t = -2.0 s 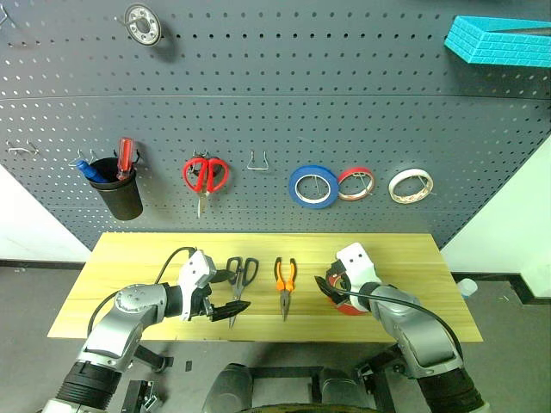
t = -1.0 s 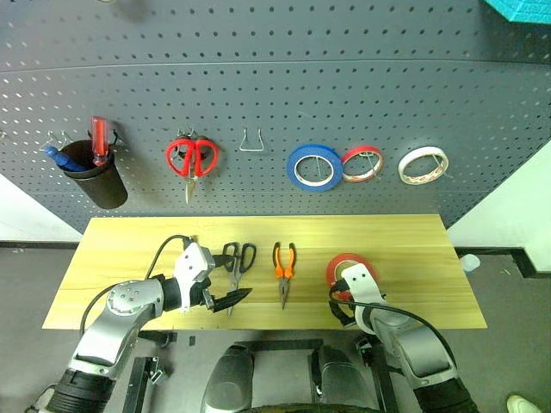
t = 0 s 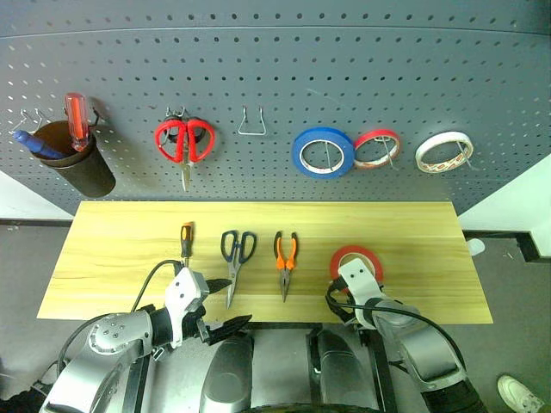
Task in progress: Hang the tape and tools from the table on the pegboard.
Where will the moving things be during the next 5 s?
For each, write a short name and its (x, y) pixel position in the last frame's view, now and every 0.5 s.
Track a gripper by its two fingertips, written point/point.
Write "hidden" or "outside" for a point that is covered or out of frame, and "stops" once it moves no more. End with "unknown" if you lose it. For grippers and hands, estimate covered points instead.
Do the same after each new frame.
large red tape roll: (356, 269) (353, 273) (353, 273) (357, 255) (412, 217) (392, 165) (382, 168) (373, 168) (363, 167) (361, 167) (359, 166)
orange-handled pliers: (285, 262) (286, 262) (286, 262) (287, 262) (285, 272) stops
blue-handled scissors: (236, 262) (236, 261) (236, 261) (237, 262) (237, 271) stops
left gripper: (232, 281)/(253, 315) (233, 277)/(254, 311) (238, 266)/(259, 300) (244, 249)/(264, 281) (257, 240)/(275, 274) (257, 239)/(276, 272) (254, 241)/(275, 273) (252, 242)/(273, 274) (251, 237)/(273, 269) (249, 223)/(273, 256) (246, 210)/(274, 243)
right gripper: (333, 297)/(344, 277) (334, 287)/(340, 280) (334, 286)/(340, 279) (335, 272)/(346, 265) (377, 230)/(393, 225) (357, 184)/(374, 177) (349, 186)/(365, 179) (342, 184)/(356, 178) (334, 182)/(348, 176) (331, 181)/(344, 176) (329, 180)/(341, 174)

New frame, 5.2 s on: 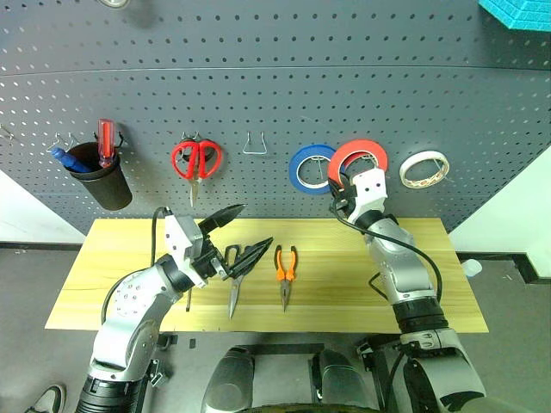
large red tape roll: (358, 165) (365, 169) (368, 172) (368, 170) (370, 166) (371, 161) (373, 155) (376, 153) stops
orange-handled pliers: (286, 275) (286, 275) (286, 275) (286, 274) (286, 272) (286, 268) (285, 265) (284, 263) stops
blue-handled scissors: (238, 274) (238, 274) (238, 274) (238, 273) (238, 271) (237, 268) (235, 264) stops
left gripper: (245, 205)/(274, 237) (244, 204)/(272, 238) (244, 207)/(272, 240) (241, 221)/(268, 253) (236, 241)/(263, 271) (227, 261)/(254, 290) (212, 280)/(239, 313) (206, 292)/(234, 328) (208, 290)/(237, 325) (211, 288)/(240, 324) (214, 289)/(242, 325)
right gripper: (328, 179)/(340, 173) (323, 184)/(351, 174) (322, 201)/(359, 188) (310, 223)/(344, 207) (287, 243)/(317, 226) (270, 260)/(300, 242) (264, 261)/(299, 244) (268, 247)/(306, 235) (270, 248)/(309, 240) (269, 254)/(307, 247) (269, 257)/(305, 251)

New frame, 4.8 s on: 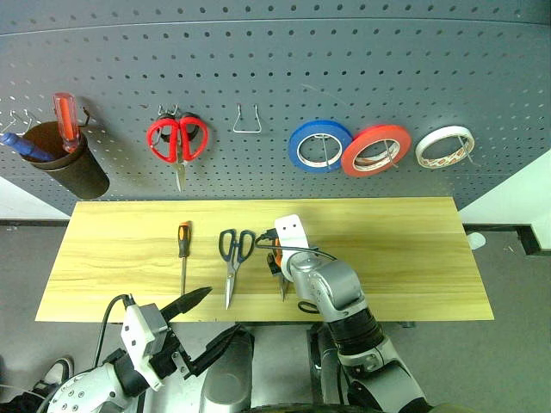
large red tape roll: (376, 151) (378, 147) (380, 145) (382, 143) (384, 143) (384, 146) (380, 154) (373, 160) (380, 163) stops
orange-handled pliers: (283, 261) (283, 259) (281, 256) (279, 253) (270, 237) (269, 221) (262, 177) (253, 104) (234, 77) (236, 65) (237, 69)
left gripper: (213, 287)/(241, 324) (215, 292)/(244, 328) (214, 292)/(244, 329) (213, 292)/(244, 329) (208, 274)/(240, 313) (200, 241)/(229, 272) (218, 227)/(249, 253) (208, 213)/(243, 238) (196, 215)/(232, 237) (192, 217)/(230, 239) (191, 219)/(229, 242)
right gripper: (269, 257)/(306, 250) (269, 257)/(303, 251) (270, 257)/(296, 252) (272, 256)/(289, 252) (266, 245)/(281, 241) (262, 232)/(281, 226) (249, 187)/(278, 174) (237, 123)/(273, 104) (218, 95)/(253, 77) (220, 82)/(255, 65) (221, 85)/(256, 70)

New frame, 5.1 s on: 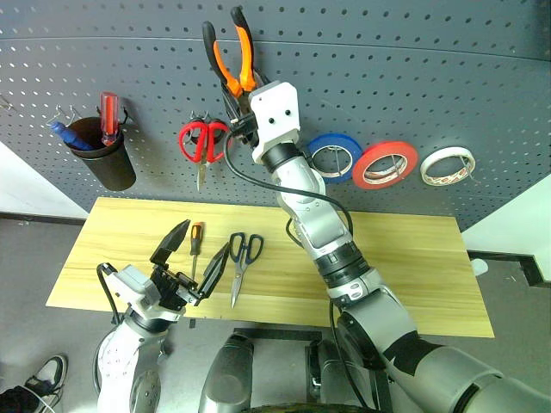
orange-handled pliers: (238, 70) (249, 76) (251, 82) (255, 100) (261, 117) (266, 118) (270, 116) stops
left gripper: (190, 219)/(229, 243) (193, 220)/(232, 244) (194, 219)/(233, 244) (195, 219)/(233, 244) (196, 218)/(234, 243) (197, 217)/(235, 242) (194, 216)/(232, 239) (180, 217)/(221, 234) (185, 232)/(225, 241) (196, 255)/(240, 263) (206, 263)/(248, 269)
right gripper: (221, 86)/(256, 71) (234, 87)/(266, 73) (236, 92)/(268, 79) (240, 109)/(272, 95) (233, 113)/(278, 96) (239, 121)/(285, 104) (257, 138)/(300, 119) (280, 156)/(326, 130) (279, 218)/(312, 187) (277, 221)/(309, 190) (275, 228)/(306, 197)

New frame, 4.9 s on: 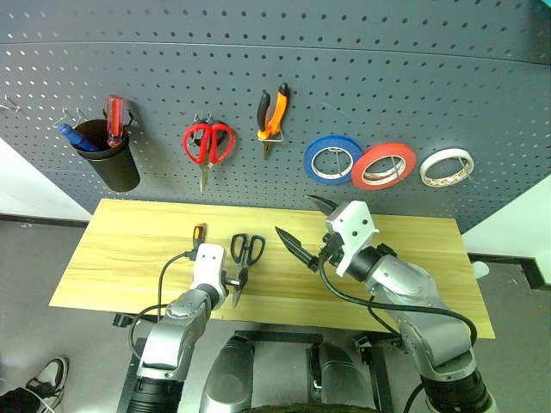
blue-handled scissors: (244, 264) (244, 264) (244, 264) (244, 264) (244, 265) (244, 265) (244, 258) (246, 258) (245, 229) (244, 200) (209, 170)
left gripper: (205, 262)/(247, 269) (210, 263)/(250, 270) (215, 264)/(254, 271) (220, 264)/(257, 270) (221, 265)/(258, 271) (223, 266)/(258, 272) (238, 268)/(244, 270) (238, 268)/(244, 270) (237, 240)/(244, 243) (235, 213)/(244, 215) (197, 188)/(211, 190)
right gripper: (275, 226)/(306, 195) (276, 233)/(306, 201) (277, 239)/(306, 208) (278, 244)/(307, 211) (278, 243)/(307, 211) (277, 243)/(307, 211) (277, 243)/(307, 211) (278, 242)/(307, 210) (280, 241)/(310, 207) (282, 241)/(313, 204) (288, 229)/(321, 192)

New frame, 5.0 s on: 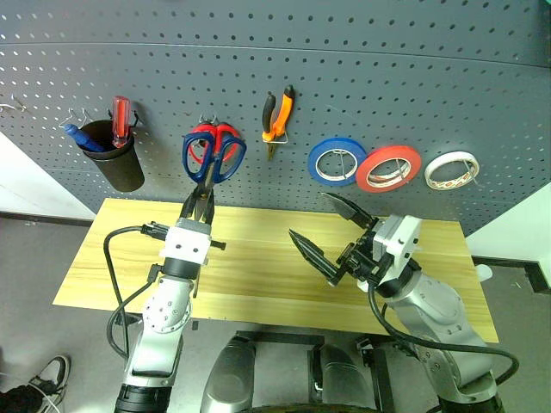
large red tape roll: (388, 169) (400, 176) stops
orange-handled pliers: (276, 121) (291, 125) stops
blue-handled scissors: (209, 170) (204, 169) (210, 168) (207, 168) (210, 170) (227, 171) (224, 168) (222, 168) (220, 169) (221, 162) (224, 159)
left gripper: (197, 188)/(211, 190) (195, 184)/(208, 187) (201, 184)/(213, 186) (199, 183)/(211, 185) (201, 184)/(213, 187) (217, 184)/(228, 188) (215, 182)/(226, 186) (213, 182)/(224, 185) (211, 181)/(222, 184) (203, 187)/(221, 194) (190, 205)/(218, 216)
right gripper: (288, 229)/(321, 192) (288, 227)/(321, 190) (290, 228)/(324, 193) (291, 230)/(324, 195) (291, 231)/(325, 196) (292, 233)/(325, 198) (293, 234)/(325, 200) (293, 234)/(326, 200) (294, 235)/(326, 200) (295, 236)/(328, 203) (295, 238)/(330, 205)

